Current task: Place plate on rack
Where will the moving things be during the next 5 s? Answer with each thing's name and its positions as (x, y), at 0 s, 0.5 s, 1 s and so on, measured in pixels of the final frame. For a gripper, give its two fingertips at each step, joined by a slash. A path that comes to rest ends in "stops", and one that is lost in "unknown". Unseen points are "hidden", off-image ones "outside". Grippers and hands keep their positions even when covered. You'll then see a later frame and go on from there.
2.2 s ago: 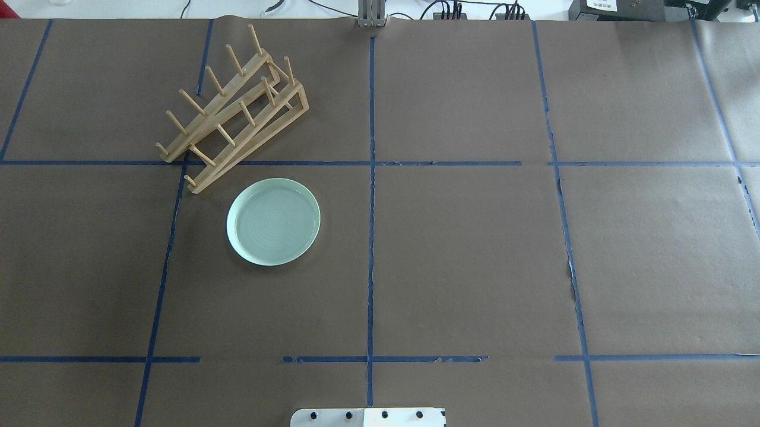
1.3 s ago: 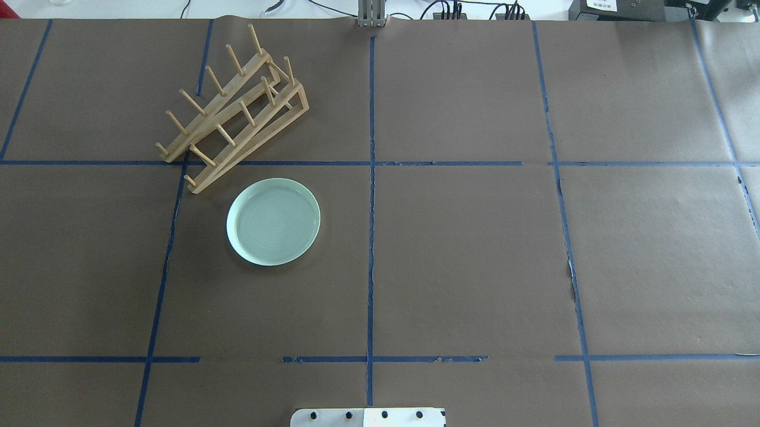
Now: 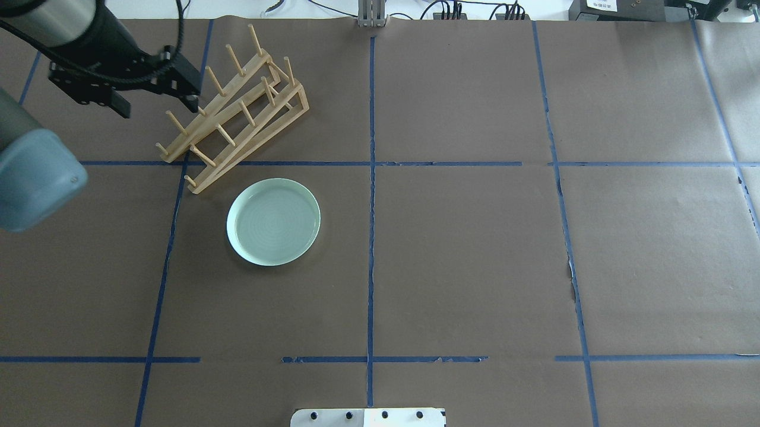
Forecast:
pale green plate: (273, 222) (273, 222) (273, 222) (273, 222) (273, 222) (273, 222) (272, 217) (263, 187) (254, 157) (246, 125) (243, 78)
robot's left gripper: (131, 110)/(193, 106) (228, 165)/(283, 165) (277, 208)/(323, 209) (287, 215)/(330, 215) (292, 225)/(334, 226) (295, 228)/(336, 230) (306, 230)/(328, 231) (318, 230)/(321, 230) (320, 198)/(322, 198) (282, 97)/(284, 96) outside

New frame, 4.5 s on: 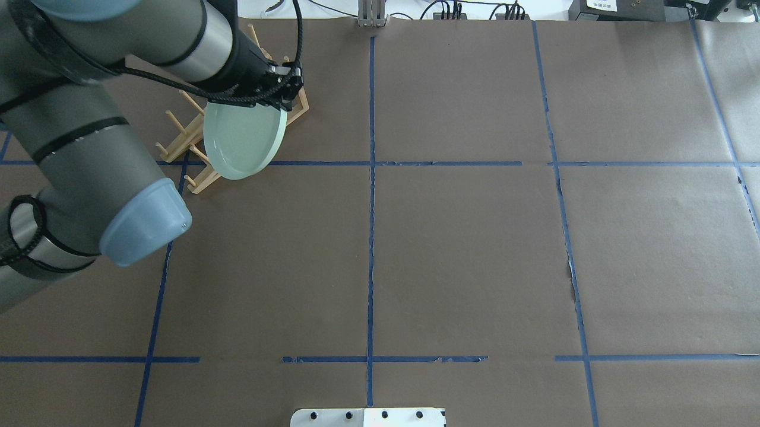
pale green plate: (246, 129) (243, 83) (241, 36) (239, 1) (243, 8) (247, 17) (251, 29) (253, 38) (254, 45) (256, 50) (262, 53)
robot's left gripper: (288, 108)/(289, 107) outside outside outside outside outside outside outside (247, 4)/(247, 3) (247, 12)/(248, 8) (245, 34)/(254, 5)

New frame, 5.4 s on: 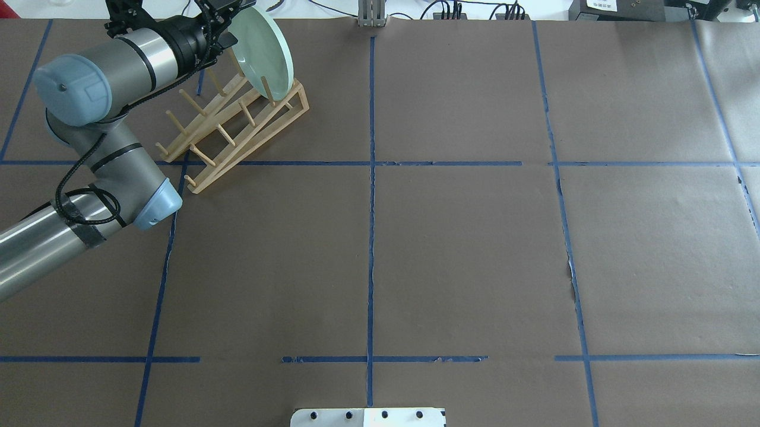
robot's left gripper: (234, 35)/outside (202, 22)/(237, 1) outside outside/(31, 21) outside outside outside outside outside outside outside

